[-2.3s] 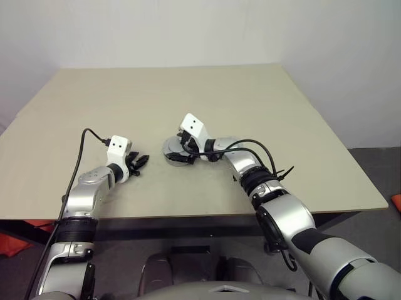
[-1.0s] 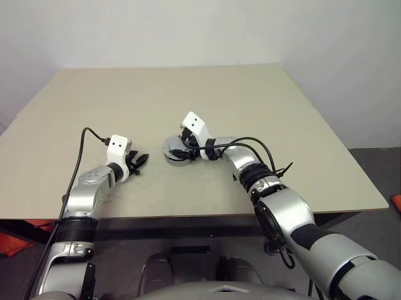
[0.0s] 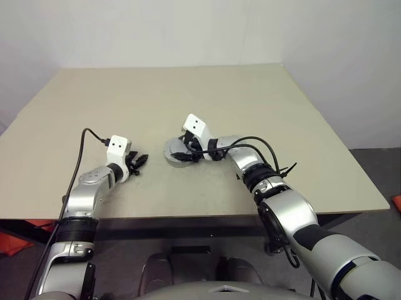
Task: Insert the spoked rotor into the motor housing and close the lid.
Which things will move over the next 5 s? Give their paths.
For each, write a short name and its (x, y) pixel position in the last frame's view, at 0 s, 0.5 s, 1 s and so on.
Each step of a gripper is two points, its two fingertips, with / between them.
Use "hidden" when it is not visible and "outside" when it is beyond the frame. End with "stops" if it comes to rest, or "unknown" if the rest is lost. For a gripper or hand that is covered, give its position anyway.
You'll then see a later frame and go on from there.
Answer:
left gripper: (148, 155)/(137, 151) (152, 154)/(142, 151) (157, 153)/(147, 150) (158, 152)/(148, 149) (159, 149)/(149, 147) (160, 145)/(150, 143) (165, 134)/(155, 133) (170, 137)/(163, 137) (174, 144)/(170, 141) (166, 144)/(163, 142) (166, 144)/(163, 142)
right gripper: (170, 154)/(178, 138) (170, 155)/(178, 139) (171, 156)/(178, 139) (171, 160)/(179, 140) (168, 159)/(177, 139) (164, 156)/(172, 138) (160, 152)/(169, 136) (163, 148)/(173, 133) (165, 142)/(175, 127) stops

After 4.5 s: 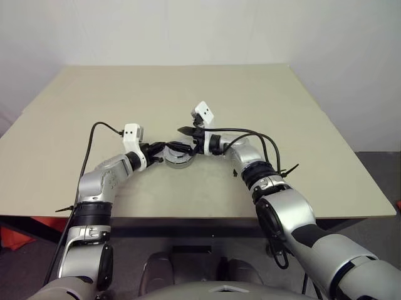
left gripper: (166, 144)/(163, 142) (166, 144)/(163, 142) (160, 149)/(157, 148) (151, 146)/(149, 145) (148, 145)/(145, 144) (148, 145)/(145, 144) (148, 144)/(145, 144) (148, 145)/(145, 144) (149, 145)/(146, 145) stops
right gripper: (165, 144)/(177, 129) (165, 144)/(178, 129) (166, 144)/(179, 129) (167, 150)/(178, 134) (169, 154)/(179, 137) stops

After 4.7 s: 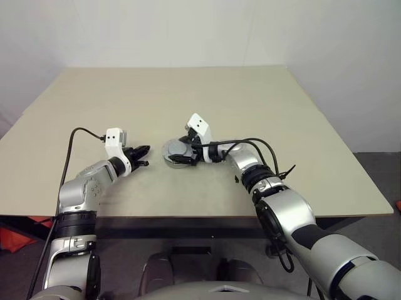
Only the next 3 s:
left gripper: (150, 146)/(148, 146) (152, 146)/(150, 145) (155, 145)/(153, 144) (160, 138)/(158, 137) (154, 121)/(152, 120) (146, 123)/(144, 122) (144, 132)/(141, 131)
right gripper: (168, 156)/(179, 139) (169, 153)/(181, 137) (175, 146)/(188, 132) (185, 138)/(200, 126) (201, 123)/(216, 113) (191, 128)/(207, 114) (169, 151)/(181, 130)

